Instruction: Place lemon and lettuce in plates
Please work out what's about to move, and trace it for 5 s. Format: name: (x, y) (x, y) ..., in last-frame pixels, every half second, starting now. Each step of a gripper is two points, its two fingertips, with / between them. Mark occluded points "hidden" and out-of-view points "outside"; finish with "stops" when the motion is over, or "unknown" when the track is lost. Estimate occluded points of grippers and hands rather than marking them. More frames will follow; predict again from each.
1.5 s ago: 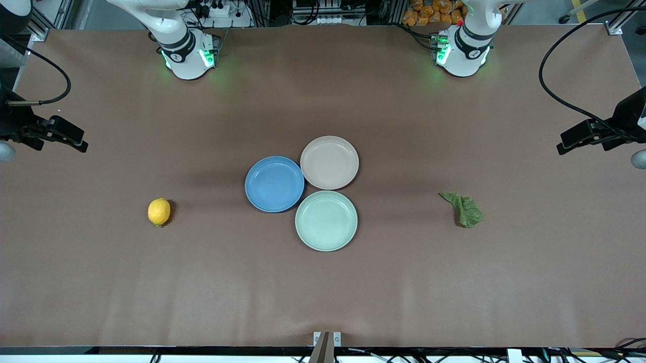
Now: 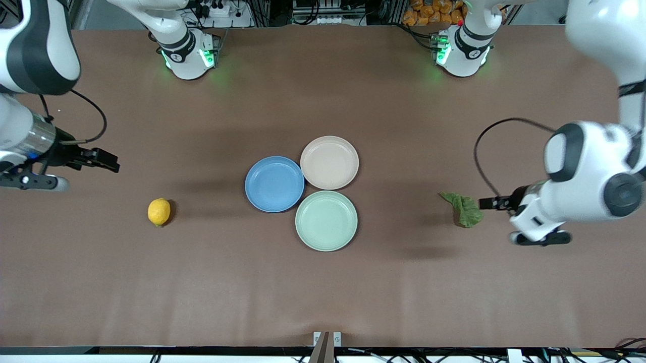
yellow lemon: (158, 212) (158, 212) (158, 212) (158, 212) (158, 212) (158, 212) (163, 206) (206, 193) (247, 188) (267, 188) (275, 187)
green lettuce leaf: (463, 209) (463, 209) (463, 209) (463, 209) (463, 209) (463, 209) (454, 203) (402, 177) (362, 160) (348, 158) (334, 157)
robot's left gripper: (481, 206)/(512, 204) (460, 216)/(488, 214) (454, 216)/(480, 214) (456, 215)/(475, 213) (457, 215)/(471, 213) (463, 215)/(464, 215) (460, 210)/(461, 210) (408, 181)/(409, 181) (364, 158)/(365, 157) (352, 161)/(353, 161) (339, 160)/(340, 160)
robot's right gripper: (82, 167)/(117, 169) (113, 188)/(143, 190) (126, 201)/(153, 203) (128, 208)/(155, 211) (138, 211)/(163, 215) (151, 213)/(171, 216) (153, 208)/(170, 210) (193, 195)/(211, 200) (251, 186)/(267, 192) (266, 188)/(281, 193) (251, 177)/(276, 187)

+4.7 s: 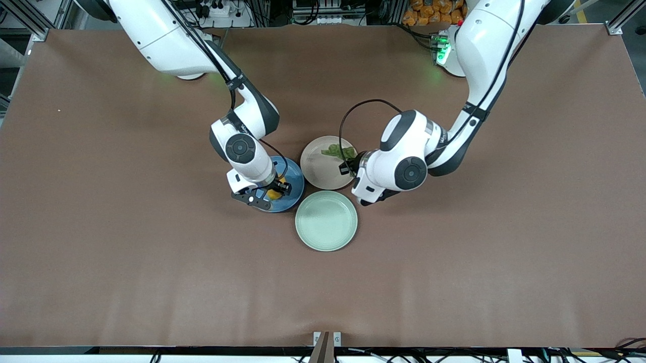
green lettuce leaf: (342, 157) (332, 159) (331, 166) stops
robot's left gripper: (349, 162)/(349, 161) (334, 158)/(336, 157) (332, 168)/(348, 160) (387, 195)/(414, 188) (449, 206)/(479, 202) (513, 191)/(551, 185) (547, 169)/(588, 162) (572, 171)/(612, 164) (572, 173)/(611, 167) (576, 169)/(616, 163) (585, 156)/(627, 150)
robot's right gripper: (266, 186)/(283, 192) (233, 174)/(260, 183) (161, 170)/(192, 180) (104, 167)/(140, 173) (67, 163)/(106, 167) (54, 159)/(95, 162) (47, 150)/(88, 153) stops

